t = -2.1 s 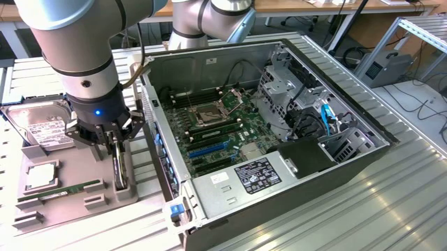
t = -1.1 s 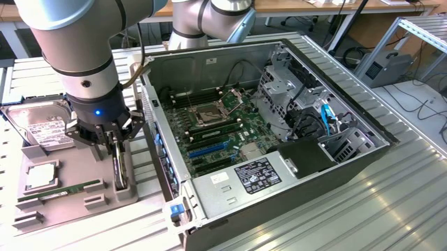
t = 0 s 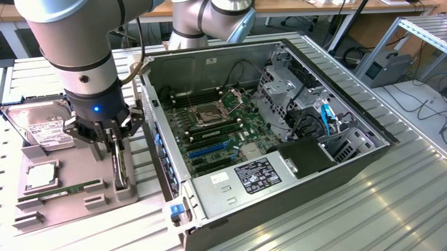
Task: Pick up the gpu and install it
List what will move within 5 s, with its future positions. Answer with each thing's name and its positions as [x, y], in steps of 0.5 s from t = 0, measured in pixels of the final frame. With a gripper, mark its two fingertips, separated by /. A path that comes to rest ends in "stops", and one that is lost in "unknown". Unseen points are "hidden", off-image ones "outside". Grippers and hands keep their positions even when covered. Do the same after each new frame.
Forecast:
graphics card: [119, 158] [119, 157] [118, 156] [118, 155] [118, 154] [117, 153] [117, 152] stops
gripper: [123, 147]/[113, 149] [122, 146]/[113, 148] [122, 145]/[113, 147] [122, 144]/[112, 146] [121, 143]/[112, 144] [121, 141]/[111, 143] [121, 141]/[111, 143] [121, 140]/[111, 142] stops

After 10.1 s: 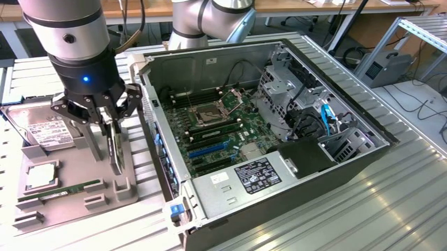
graphics card: [115, 142] [113, 138] [112, 135] [111, 132] [111, 131] [111, 130] [110, 130] [110, 128] stops
gripper: [118, 131]/[107, 133] [116, 127]/[106, 129] [115, 123]/[105, 125] [114, 120]/[104, 122] [114, 119]/[103, 121] [114, 118]/[103, 120] [114, 117]/[103, 119] [113, 116]/[102, 118] stops

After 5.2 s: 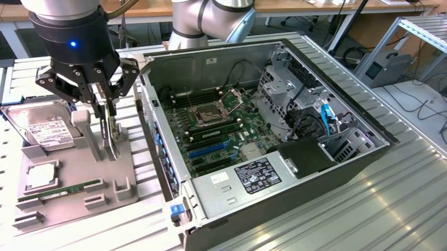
graphics card: [109, 125] [109, 124] [108, 123] [108, 122] [108, 121] [107, 119] [107, 118] [106, 117] stops
gripper: [112, 112]/[101, 114] [112, 111]/[101, 113] [112, 110]/[100, 112] [111, 109]/[100, 110] [111, 107]/[99, 109] [111, 106]/[99, 108] [110, 105]/[98, 106] [110, 103]/[98, 105] [109, 102]/[98, 104] stops

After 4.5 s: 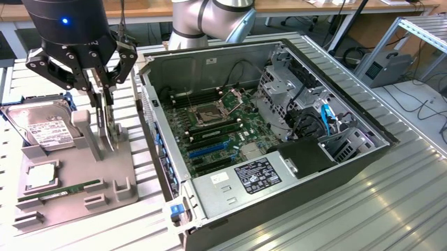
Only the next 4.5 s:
graphics card: [105, 114] [105, 113] [105, 112] [105, 111] [104, 110] [104, 108] [103, 106] [103, 105] stops
gripper: [109, 101]/[97, 103] [109, 100]/[97, 102] [108, 99]/[96, 100] [108, 97]/[96, 99] [107, 96]/[95, 97] [107, 94]/[95, 96] [106, 93]/[94, 94] [106, 91]/[94, 93] stops

